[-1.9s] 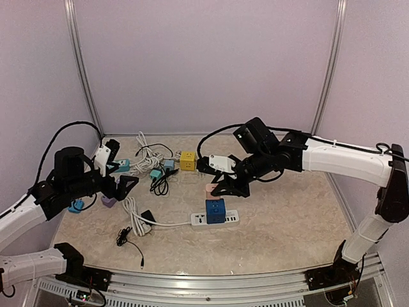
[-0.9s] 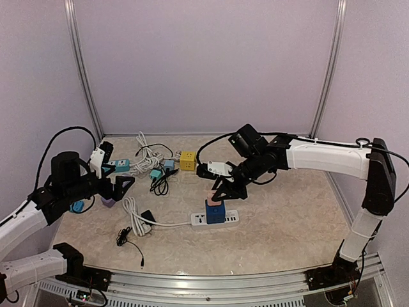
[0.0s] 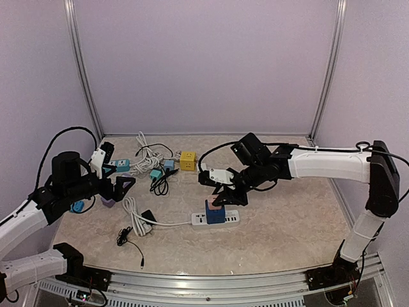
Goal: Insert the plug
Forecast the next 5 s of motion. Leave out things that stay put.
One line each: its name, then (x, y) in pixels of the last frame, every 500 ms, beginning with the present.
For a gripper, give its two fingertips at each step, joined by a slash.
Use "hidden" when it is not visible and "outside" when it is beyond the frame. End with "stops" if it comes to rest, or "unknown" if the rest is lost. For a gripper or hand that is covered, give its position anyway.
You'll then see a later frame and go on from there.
teal charger with black cable: (155, 174) (155, 174) (155, 174) (155, 174) (155, 174) (156, 175) (158, 178) (159, 178) hidden hidden (140, 47)
robot's left gripper: (115, 168)/(134, 179) (115, 168)/(134, 179) (110, 159)/(130, 172) (137, 140)/(148, 151) (148, 168)/(159, 177) (149, 169)/(160, 175) (155, 174)/(165, 180) (155, 175)/(167, 180) (160, 178)/(166, 180) (149, 138)/(157, 142) (127, 48)/(137, 52)
robot's right gripper: (215, 206)/(215, 199) (217, 216)/(219, 192) (215, 152)/(227, 132) (239, 163)/(263, 158) (240, 168)/(264, 163) (235, 167)/(258, 163) (234, 170)/(257, 165) (234, 170)/(257, 164) (233, 169)/(255, 163) (234, 159)/(255, 152) (210, 112)/(232, 100)

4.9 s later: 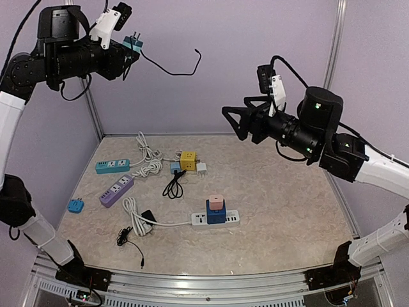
teal charger with black cable: (132, 44) (171, 58) (192, 63) hidden (167, 107) (164, 109) (158, 109) (149, 101) (140, 86) (149, 85) hidden
robot's left gripper: (127, 51)/(137, 56) (175, 70)/(182, 71) (190, 72)/(196, 71) (159, 63)/(167, 73) (167, 81)/(171, 98) (158, 100)/(159, 117) (159, 100)/(160, 118) (143, 90)/(146, 104) (134, 81)/(139, 96) (144, 83)/(150, 99) (149, 89)/(155, 104)
robot's right gripper: (223, 110)/(244, 101) (165, 108)/(193, 92) (175, 80)/(197, 75) (202, 78)/(223, 70) (171, 101)/(189, 91) (190, 129)/(206, 105) (170, 134)/(175, 127) (188, 125)/(191, 120) (204, 176)/(212, 148) (172, 101)/(192, 88) (152, 87)/(170, 81)

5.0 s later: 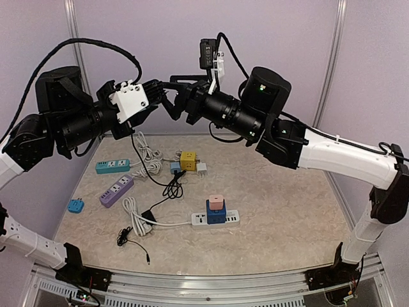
teal charger with black cable: hidden hidden (172, 131) (170, 141) (169, 142) (169, 138) (172, 134) (165, 100) (161, 91) (161, 102) (168, 135)
robot's left gripper: (149, 89)/(155, 104) (149, 89)/(155, 104) (147, 100)/(153, 146) (162, 134)/(164, 156) (164, 139)/(166, 154) (165, 137)/(166, 151) (166, 139)/(166, 146) (160, 94)/(160, 101) (163, 91)/(163, 98) (159, 95)/(160, 116) (159, 121)/(160, 149)
robot's right gripper: (152, 86)/(170, 80) (151, 93)/(155, 91) (165, 122)/(168, 116) (167, 154)/(167, 145) (167, 147)/(168, 138) (167, 145)/(168, 136) (167, 146)/(169, 126) (180, 110)/(189, 90) (169, 93)/(176, 81) (165, 101)/(167, 96) (174, 136)/(176, 128)

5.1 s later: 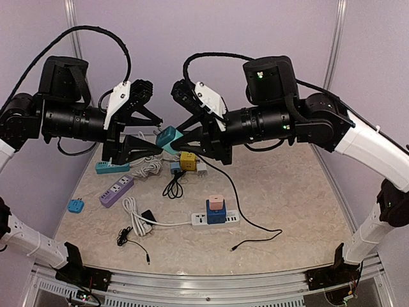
teal charger with black cable: (169, 140) (171, 145) (176, 146) (175, 119) (177, 118) (176, 116) (210, 112) (248, 151) (252, 187) (250, 219) (245, 233)
robot's left gripper: (160, 122)/(161, 150) (165, 136)/(166, 149) (167, 139)/(168, 146) (165, 111)/(166, 119) (167, 110)/(167, 117) (167, 108)/(167, 115) (153, 86)/(161, 124) (120, 117)/(124, 156) (101, 133)/(105, 171) (135, 158)/(130, 192) (189, 202)/(182, 219)
robot's right gripper: (173, 143)/(175, 135) (172, 150)/(173, 142) (174, 159)/(179, 137) (178, 143)/(188, 117) (176, 121)/(180, 107) (174, 120)/(176, 113) (201, 111)/(206, 109) (253, 153)/(258, 152) (248, 183)/(254, 181) (248, 219)/(253, 217) (241, 234)/(246, 233)

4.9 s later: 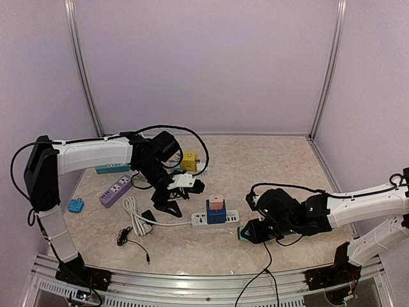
teal charger with black cable: (245, 234) (242, 224) (246, 207) (247, 214) (247, 223) (242, 226) (238, 225) (236, 222) (237, 219) stops
black adapter with thin cable: (148, 217) (148, 217) (153, 221) (156, 223) (156, 223) (156, 224) (160, 226) (164, 229) stops
robot's left gripper: (187, 199)/(180, 216) (190, 217)/(186, 234) (193, 227)/(190, 248) (206, 178)/(197, 203) (218, 196)/(205, 217) (219, 205)/(211, 218) (217, 206)/(211, 220) (219, 201)/(215, 215) stops
robot's right gripper: (242, 233)/(247, 232) (240, 223)/(244, 223) (240, 198)/(244, 197) (249, 213)/(252, 210) (246, 225)/(249, 220) (240, 230)/(243, 225) (236, 229)/(239, 224) (234, 227)/(237, 222) (235, 219)/(238, 214) stops

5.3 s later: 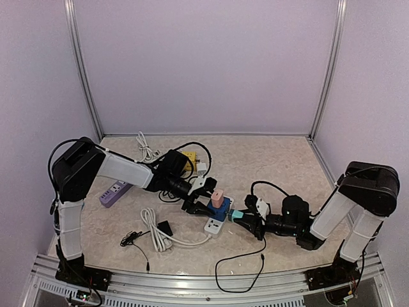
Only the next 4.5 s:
pink charger: (217, 198) (215, 193) (213, 189) (219, 191) (223, 193) stops
teal charger with black cable: (236, 216) (232, 210) (230, 205) (235, 206) (235, 211) stops
dark blue cube socket: (219, 208) (217, 203) (215, 199) (220, 200) stops
white power strip: (219, 216) (217, 212) (216, 208) (219, 209) stops
robot's left gripper: (218, 200)/(214, 214) (217, 196)/(214, 210) (216, 192)/(213, 205) (220, 194)/(217, 209) (213, 193)/(208, 216) (183, 159)/(171, 185) (156, 142)/(169, 152) (162, 155)/(176, 154) (166, 168)/(180, 166) (168, 170)/(176, 170)
robot's right gripper: (235, 219)/(237, 214) (229, 213)/(231, 208) (227, 208)/(230, 203) (225, 202)/(235, 184) (252, 171)/(271, 150) (248, 142)/(272, 136) (242, 157)/(268, 155) (243, 163)/(270, 164) (242, 167)/(268, 166) (239, 169)/(265, 167)

